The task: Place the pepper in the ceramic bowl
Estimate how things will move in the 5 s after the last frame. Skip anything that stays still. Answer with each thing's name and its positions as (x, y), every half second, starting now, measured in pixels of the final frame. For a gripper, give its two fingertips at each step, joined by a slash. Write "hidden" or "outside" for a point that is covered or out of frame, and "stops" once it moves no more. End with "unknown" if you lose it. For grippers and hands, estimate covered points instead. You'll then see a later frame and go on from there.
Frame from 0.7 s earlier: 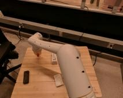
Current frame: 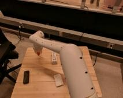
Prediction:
small red pepper: (38, 54) (40, 52) (42, 51) (44, 50) (49, 48) (52, 48) (54, 47) (56, 47) (58, 47) (60, 47) (62, 48)
robot's right gripper: (39, 54)/(38, 54) (41, 53)/(40, 53) (43, 52)/(41, 52) (45, 50)/(44, 50) (50, 49)/(48, 49) (53, 49)/(51, 48) (55, 48)/(53, 48) (57, 48)/(55, 48) (58, 48)/(57, 48) (60, 49)/(59, 48) (62, 49)/(60, 48)

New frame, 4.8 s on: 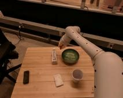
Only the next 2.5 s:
small red pepper: (61, 47) (63, 48) (65, 48) (67, 49) (68, 49) (68, 49)
robot's right gripper: (61, 49)/(60, 48) (63, 49)/(62, 48) (65, 50)/(63, 49) (67, 50)/(66, 49) (68, 51)/(67, 50) (71, 53)/(65, 49)

